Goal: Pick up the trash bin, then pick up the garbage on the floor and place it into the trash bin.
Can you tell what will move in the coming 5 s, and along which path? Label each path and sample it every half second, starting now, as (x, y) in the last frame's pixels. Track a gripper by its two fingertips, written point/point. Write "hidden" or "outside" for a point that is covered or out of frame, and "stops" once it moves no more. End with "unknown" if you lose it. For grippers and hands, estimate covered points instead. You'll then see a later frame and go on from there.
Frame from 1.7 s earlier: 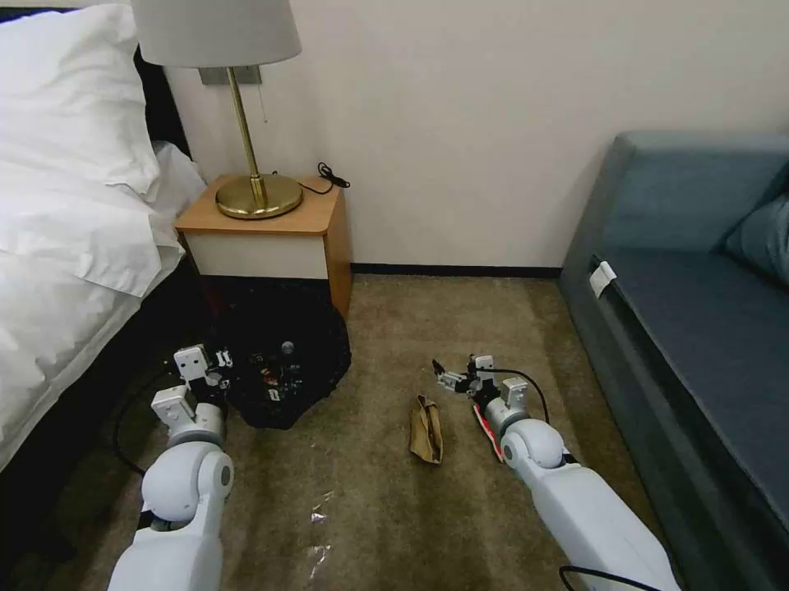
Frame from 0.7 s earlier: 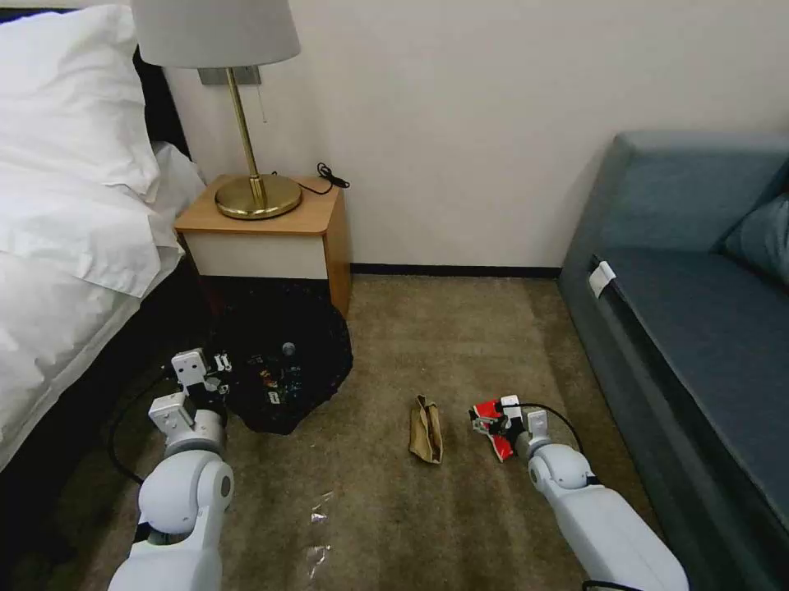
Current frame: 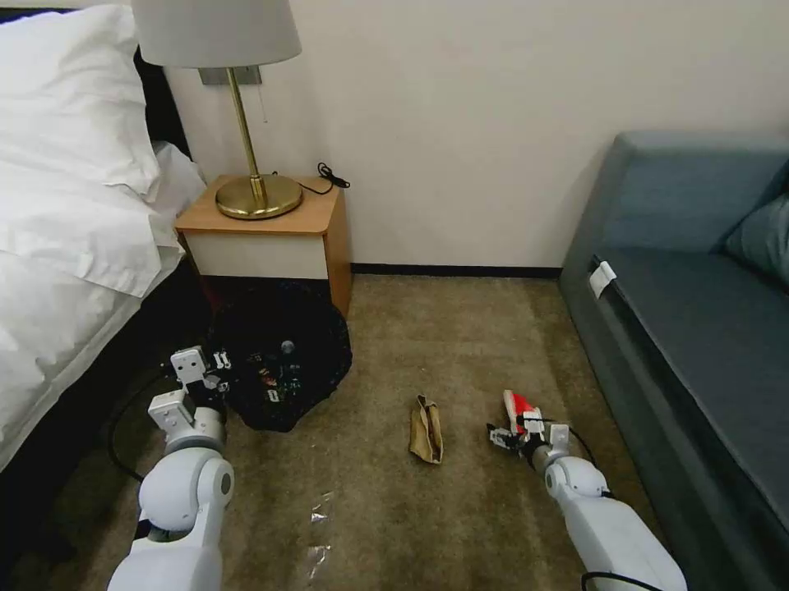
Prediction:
trash bin with black liner: (280, 358) (277, 358) (275, 357) (274, 358) (277, 360) (284, 360) (291, 358) (293, 356) stops
red and white paper packet: (520, 419) (521, 419) (521, 419) (519, 417) (505, 393) (441, 332) (365, 292) (351, 299) (337, 305) (323, 317) (311, 337)
robot's left gripper: (217, 341)/(219, 340) (212, 342)/(215, 342) (207, 342)/(209, 341) (208, 345)/(211, 344) (210, 343)/(212, 342) (222, 346)/(224, 345) (230, 345)/(232, 344) (238, 339)/(240, 338) stops
robot's right gripper: (524, 423)/(488, 422) (520, 430)/(496, 429) (515, 428)/(509, 428) (512, 427)/(507, 427) (508, 411)/(503, 411) (438, 334)/(432, 336) (333, 292)/(327, 294) (294, 308)/(288, 311) (317, 323)/(298, 332) (328, 332)/(287, 359) (316, 330)/(286, 374)

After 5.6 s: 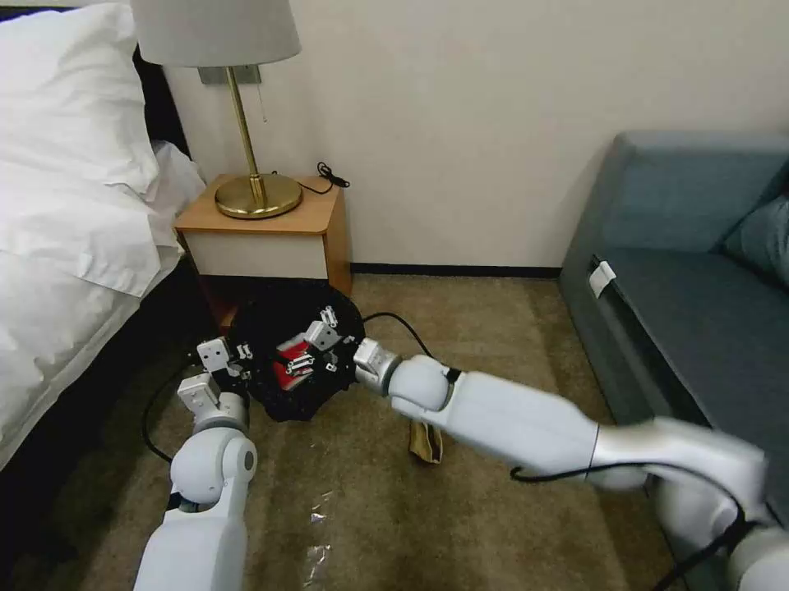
trash bin with black liner: (297, 351) (286, 352) (282, 348) (283, 350) (285, 353) (284, 357) (277, 362) (274, 362) (276, 359) (280, 357) (284, 358)
red and white paper packet: (297, 361) (283, 357) (281, 353) (282, 353) (284, 355) (283, 357) (275, 363) (273, 364) (275, 361) (280, 358) (282, 360)
brown paper bag: (427, 431) (427, 431) (427, 431) (427, 431) (427, 431) (427, 431) (428, 432) (429, 431) (429, 431) (427, 372) (378, 284)
robot's left gripper: (238, 336)/(241, 335) (224, 341)/(226, 340) (219, 337)/(221, 336) (221, 339)/(223, 339) (216, 345)/(219, 344) (219, 346)/(221, 345) (212, 352)/(215, 351) (210, 351)/(212, 351) (212, 348)/(215, 347) (217, 345)/(219, 344) (221, 346)/(223, 345)
robot's right gripper: (301, 311)/(272, 355) (318, 248)/(280, 285) (432, 309)/(392, 320) (435, 387)/(398, 397) (443, 431)/(408, 445) (450, 436)/(416, 450) (452, 435)/(425, 447) (439, 433)/(430, 437) (437, 434)/(437, 434) (435, 382)/(434, 382) (382, 289)/(382, 289)

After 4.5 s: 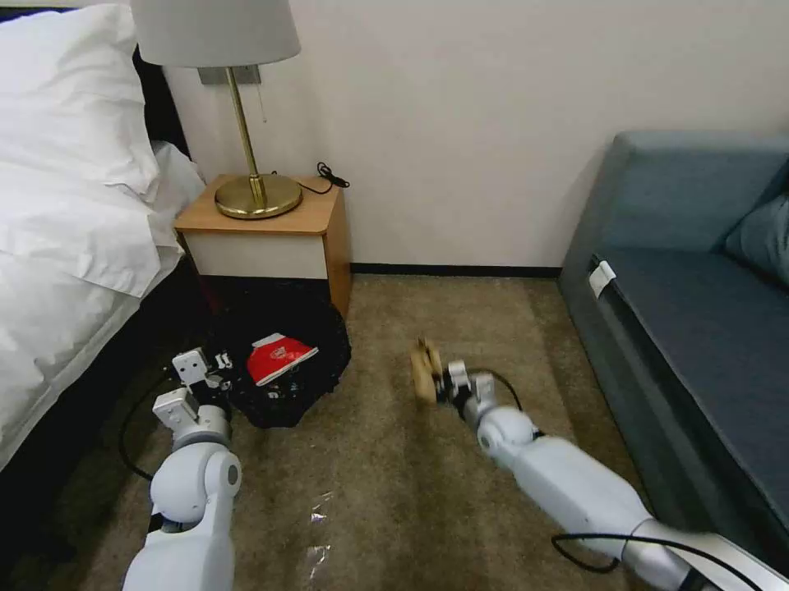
trash bin with black liner: (280, 357) (284, 358) (297, 360) (298, 357) (300, 358) (295, 360) (281, 364) (270, 372) stops
red and white paper packet: (280, 358) (282, 360) (300, 360) (300, 356) (301, 356) (301, 361) (292, 368) (281, 377) stops
brown paper bag: (427, 372) (378, 284) (295, 293) (310, 333) (324, 365) (319, 362) (303, 368) (289, 378) stops
robot's left gripper: (217, 345)/(219, 344) (221, 346)/(223, 345) (239, 345)/(242, 345) (242, 342)/(244, 341) (244, 346)/(246, 345) (239, 355)/(240, 354) (231, 365)/(232, 364) (217, 380)/(222, 375) (197, 379)/(220, 357) (179, 320)/(233, 310) (190, 309)/(245, 310)
robot's right gripper: (435, 382)/(434, 382) (382, 289)/(382, 289) (306, 302)/(306, 302) (315, 328)/(302, 335) (367, 276)/(328, 291) (557, 259)/(506, 262) (669, 303)/(613, 296) (679, 325)/(623, 315) (665, 331)/(611, 320) (684, 330)/(624, 320) (685, 326)/(619, 323)

